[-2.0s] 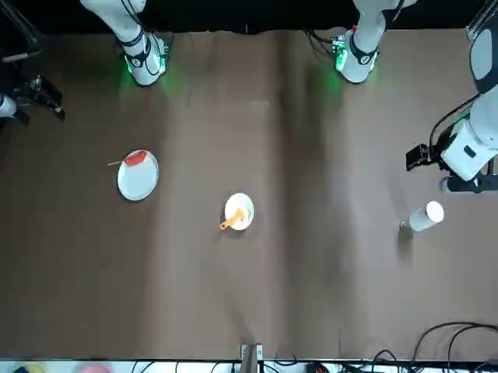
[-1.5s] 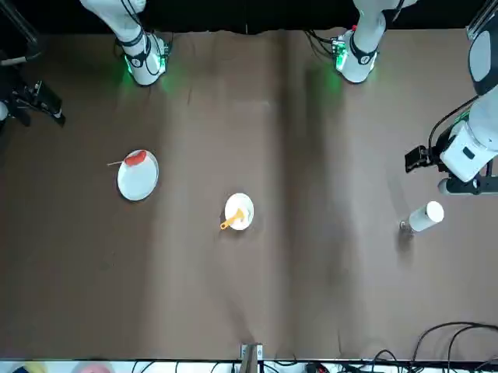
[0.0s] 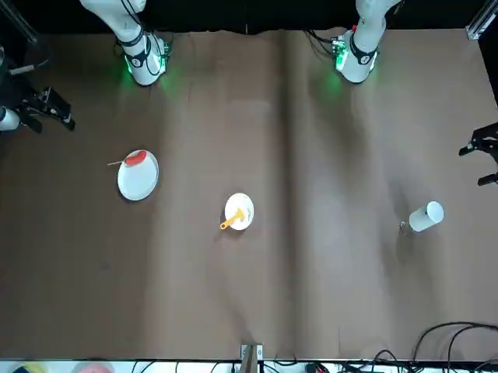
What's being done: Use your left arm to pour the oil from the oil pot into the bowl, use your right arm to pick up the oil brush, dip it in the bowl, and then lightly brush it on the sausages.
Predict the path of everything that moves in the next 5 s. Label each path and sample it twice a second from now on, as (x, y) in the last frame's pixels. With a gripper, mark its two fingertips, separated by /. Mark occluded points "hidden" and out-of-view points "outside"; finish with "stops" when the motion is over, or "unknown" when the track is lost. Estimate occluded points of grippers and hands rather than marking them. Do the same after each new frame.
left gripper: (74, 126)/(72, 129) (76, 128)/(75, 132) (79, 130)/(77, 134) (79, 131)/(77, 134) (79, 131)/(77, 134) (80, 131)/(79, 134) (81, 131)/(79, 134) (82, 130)/(80, 134) (85, 129)/(83, 133) stops
right gripper: (459, 154)/(478, 183) (452, 157)/(467, 191) (445, 160)/(457, 199) (442, 174)/(453, 211) (440, 189)/(450, 224) (436, 195)/(446, 229) (431, 197)/(441, 231) (425, 199)/(435, 232) (416, 200)/(426, 232) (417, 205)/(423, 230) (413, 207)/(419, 231)

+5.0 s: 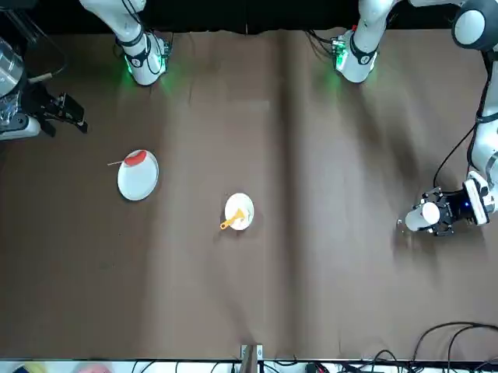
white oil pot: (419, 218) (415, 218) (409, 221) (400, 227) (373, 224) (338, 211) (304, 199) (292, 199) (281, 198) (274, 201) (268, 202)
right gripper: (413, 207)/(419, 231) (410, 207)/(415, 231) (402, 210)/(406, 234) (391, 216)/(394, 241) (366, 211)/(369, 238) (333, 200)/(337, 225) (301, 189)/(304, 213) (288, 189)/(292, 213) (275, 190)/(281, 212) (261, 194)/(274, 213) (250, 198)/(268, 214)

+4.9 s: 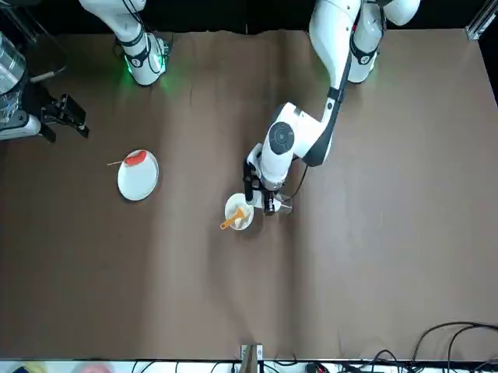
white oil pot: (268, 202) (265, 202) (265, 202) (282, 218) (306, 229) (342, 237) (376, 243) (395, 238) (404, 235) stops
left gripper: (88, 134)/(86, 137) (88, 134)/(86, 137) (90, 134)/(89, 137) (92, 134)/(91, 137) (101, 134)/(99, 137) (106, 137)/(104, 141) (103, 135)/(102, 139) (128, 148)/(126, 152) (156, 165)/(153, 170) (185, 187)/(183, 192) (214, 209)/(212, 215)
right gripper: (251, 197)/(268, 214) (246, 199)/(265, 214) (246, 199)/(265, 214) (268, 217)/(284, 231) (298, 221)/(309, 242) (335, 224)/(345, 249) (367, 230)/(375, 254) (389, 226)/(395, 251) (399, 223)/(403, 248) (398, 221)/(402, 247) (397, 220)/(401, 245)

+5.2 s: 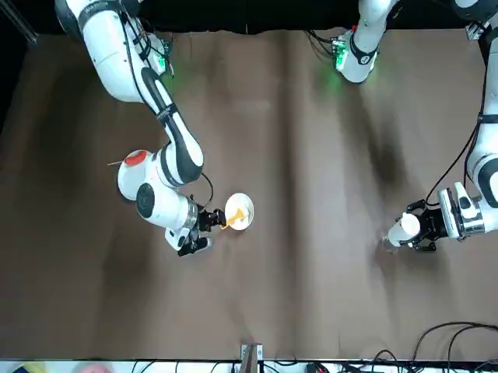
orange oil brush: (235, 218) (235, 218) (235, 218) (235, 218) (236, 218) (236, 218) (234, 216) (233, 215) (233, 215) (233, 214) (198, 205)
left gripper: (226, 218)/(224, 224) (228, 218)/(226, 224) (229, 219)/(228, 224) (230, 220)/(229, 225) (231, 221)/(230, 225) (231, 221)/(230, 225) (231, 220)/(230, 225) (231, 220)/(230, 225) (232, 221)/(231, 225) (233, 221)/(231, 226) (195, 214)/(194, 218)
right gripper: (397, 219)/(401, 244) (395, 219)/(399, 244) (396, 215)/(403, 248) (398, 216)/(405, 249) (419, 208)/(428, 243) (410, 197)/(419, 235) (393, 191)/(406, 229) (393, 184)/(413, 214) (390, 174)/(410, 203) (386, 164)/(404, 193) (391, 166)/(403, 187)

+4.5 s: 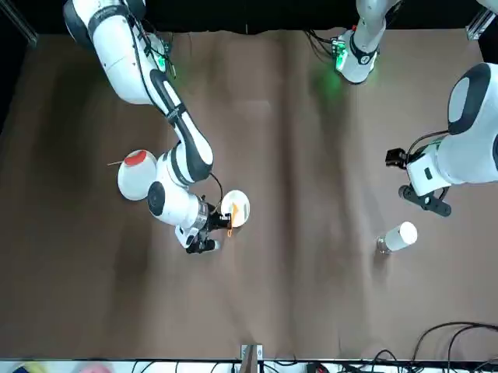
orange oil brush: (233, 214) (195, 205) (156, 196) (121, 186) (131, 173) (133, 173) (131, 173) (124, 176) (119, 179) (129, 171) (141, 166)
left gripper: (233, 221)/(231, 226) (192, 214)/(191, 218) (152, 206)/(151, 210) (115, 197)/(115, 201) (127, 184)/(127, 187) (129, 183)/(129, 186) (128, 182)/(128, 185) (120, 184)/(120, 187) (116, 186)/(115, 189) (128, 179)/(128, 183) (141, 175)/(141, 179)
right gripper: (386, 163)/(403, 192) (391, 166)/(403, 186) (397, 168)/(403, 181) (401, 169)/(403, 174) (400, 145)/(402, 149) (401, 145)/(403, 148) (401, 150)/(402, 154) (397, 155)/(399, 159) stops

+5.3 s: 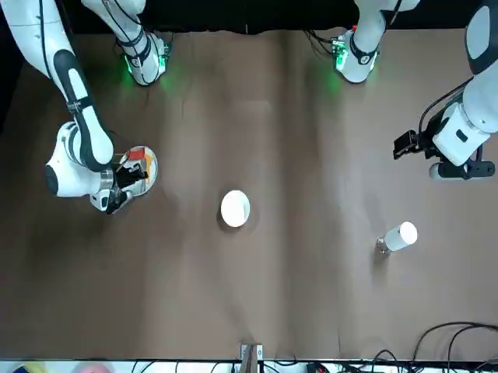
orange oil brush: (148, 165) (136, 167) (121, 172) (168, 186) (202, 201) (219, 216) (225, 215) (228, 215) stops
left gripper: (148, 173)/(148, 177) (135, 176)/(135, 179) (121, 181)/(121, 184) (162, 196)/(161, 200) (194, 209)/(192, 214) (210, 221)/(207, 224) (216, 220)/(213, 224) (218, 223)/(214, 227) (211, 223)/(207, 228) (173, 209)/(171, 214) (141, 185)/(140, 190)

